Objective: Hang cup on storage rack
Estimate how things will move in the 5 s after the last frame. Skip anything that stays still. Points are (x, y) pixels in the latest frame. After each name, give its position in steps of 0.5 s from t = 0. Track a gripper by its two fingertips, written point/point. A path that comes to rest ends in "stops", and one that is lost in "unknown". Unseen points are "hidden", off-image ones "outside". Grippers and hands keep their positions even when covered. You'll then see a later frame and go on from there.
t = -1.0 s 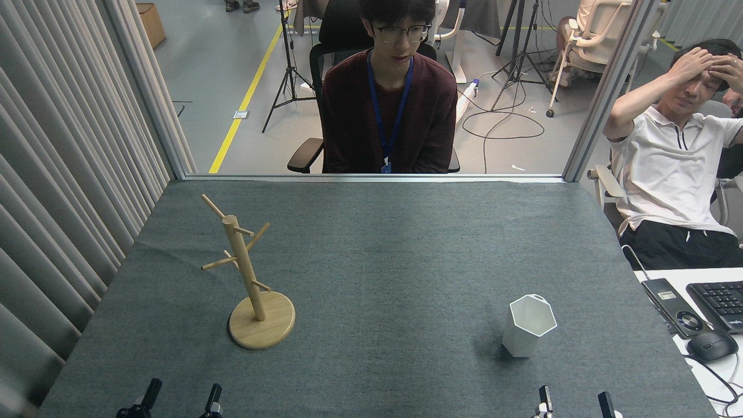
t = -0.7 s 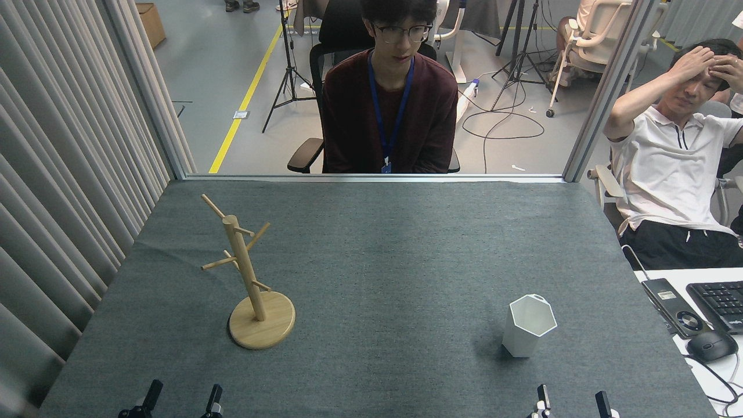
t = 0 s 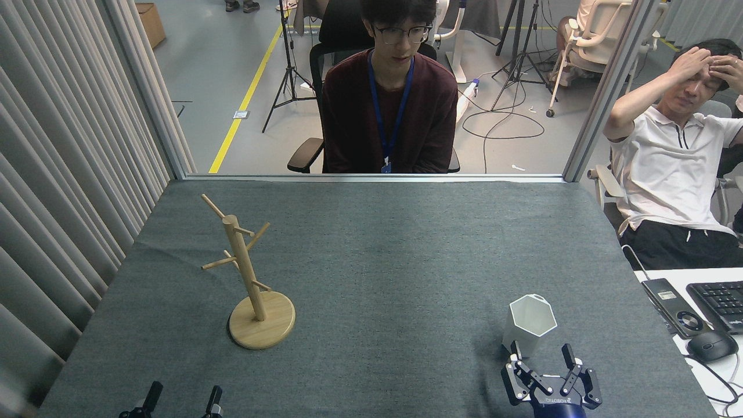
white hexagonal cup: (528, 325) (528, 325) (528, 325) (507, 309) (428, 313) (375, 341) (345, 361) (339, 367) (333, 362) (288, 344) (196, 319)
robot's left gripper: (162, 381)/(217, 384) (159, 383)/(214, 385) (160, 384)/(214, 386) (195, 365)/(248, 375) (294, 347)/(342, 375) (330, 352)/(377, 386) (334, 351)/(376, 381) (341, 352)/(362, 366) (341, 349)/(362, 363) (280, 326)/(305, 334) (182, 307)/(209, 309)
robot's right gripper: (562, 344)/(516, 343) (551, 327)/(506, 327) (541, 314)/(511, 314) (528, 293)/(496, 296) (419, 309)/(384, 323) (367, 329)/(330, 348) (351, 352)/(312, 373) (359, 355)/(302, 387) (388, 324)/(325, 354) (514, 332)/(464, 329) (519, 332)/(469, 329)

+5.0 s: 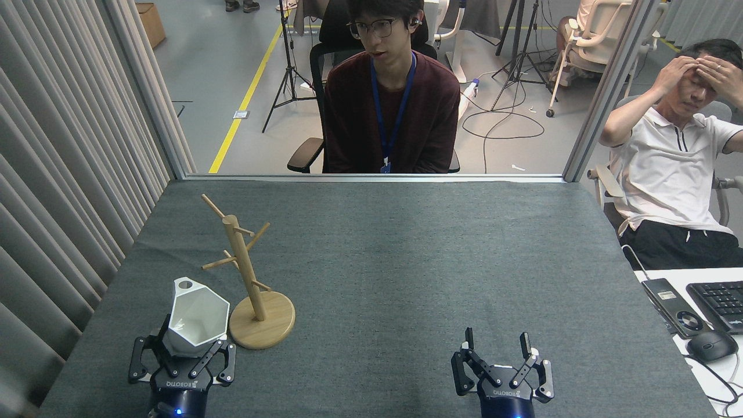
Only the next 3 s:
white hexagonal cup: (196, 319) (203, 296) (215, 288) (218, 287) (230, 291) stops
robot's left gripper: (183, 308)/(209, 310) (187, 285)/(212, 289) (196, 278)/(223, 283) (188, 277)/(239, 288) (209, 285)/(258, 298) (208, 304)/(256, 317) (199, 325)/(252, 335)

